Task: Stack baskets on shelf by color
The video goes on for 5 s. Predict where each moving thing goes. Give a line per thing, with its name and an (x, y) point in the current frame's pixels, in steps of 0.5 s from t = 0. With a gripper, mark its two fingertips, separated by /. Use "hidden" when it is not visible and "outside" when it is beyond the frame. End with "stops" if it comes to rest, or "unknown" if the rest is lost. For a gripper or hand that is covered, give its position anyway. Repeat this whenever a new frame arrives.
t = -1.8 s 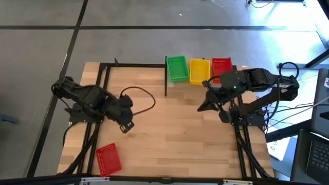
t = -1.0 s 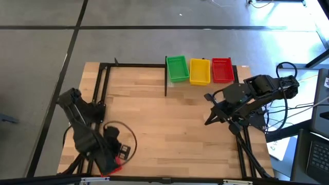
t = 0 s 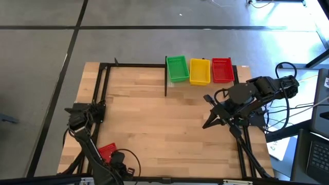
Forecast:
red plastic basket: (108, 160) (109, 159) (108, 160) (107, 159) (106, 158) (111, 153) (134, 140) (164, 125) (172, 128) stops
robot's left gripper: (117, 161)/(119, 162) (119, 156)/(121, 157) (117, 158)/(119, 159) (115, 158)/(117, 159) (114, 155)/(116, 156) (115, 156)/(116, 156) (134, 150)/(134, 150) (158, 132)/(158, 132) (162, 131)/(162, 131) (165, 130)/(164, 131) (166, 129)/(165, 130)
robot's right gripper: (203, 129)/(203, 129) (203, 129)/(203, 129) (203, 129)/(203, 129) (203, 129)/(203, 129) (203, 129)/(203, 129) (203, 129)/(203, 129) (205, 128)/(205, 128) (208, 110)/(208, 110) (205, 99)/(205, 98) stops

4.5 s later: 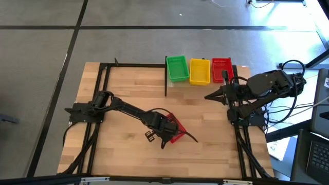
robot's left gripper: (165, 130)/(164, 131) (166, 129)/(165, 130) (169, 125)/(167, 126) (174, 124)/(173, 126) (161, 121)/(161, 124) (136, 117)/(136, 120) (125, 111)/(125, 113) (125, 110)/(125, 113) (125, 112)/(125, 115) stops
robot's right gripper: (205, 98)/(205, 98) (205, 98)/(205, 98) (205, 99)/(205, 99) (207, 104)/(207, 104) (207, 104)/(207, 104) (205, 105)/(205, 105) (196, 118)/(196, 118) (191, 121)/(193, 119) (184, 121)/(188, 119) (181, 119)/(184, 117) (178, 120)/(181, 118)

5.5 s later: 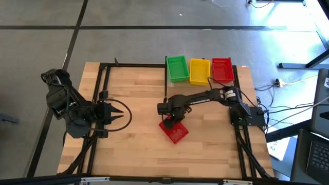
red plastic basket: (174, 128) (176, 127) (178, 114) (198, 84) (220, 68) (226, 65) (226, 66) (224, 68) stops
robot's left gripper: (124, 113)/(124, 116) (124, 113)/(124, 116) (124, 112)/(124, 115) (127, 107)/(127, 109) (139, 87)/(140, 90) (146, 81)/(147, 84) (147, 81)/(148, 83) (147, 81)/(148, 83) (146, 82)/(147, 85) (133, 83)/(133, 83) (122, 92)/(122, 92)
robot's right gripper: (178, 123)/(178, 122) (180, 118)/(180, 118) (179, 109)/(179, 109) (200, 79)/(200, 79) (232, 61)/(232, 61) (235, 60)/(235, 60) (234, 62)/(234, 62) (233, 61)/(235, 61) (226, 58)/(228, 58) (223, 78)/(223, 78) (224, 94)/(224, 94)

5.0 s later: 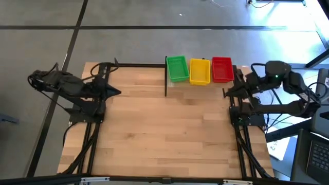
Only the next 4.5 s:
robot's left gripper: (122, 92)/(122, 92) (111, 95)/(111, 95) (105, 95)/(105, 95) (120, 105)/(120, 105) (129, 111)/(129, 111) stops
robot's right gripper: (224, 94)/(224, 94) (229, 101)/(229, 101) (231, 105)/(231, 105) (216, 105)/(216, 105) (209, 109)/(209, 109) stops

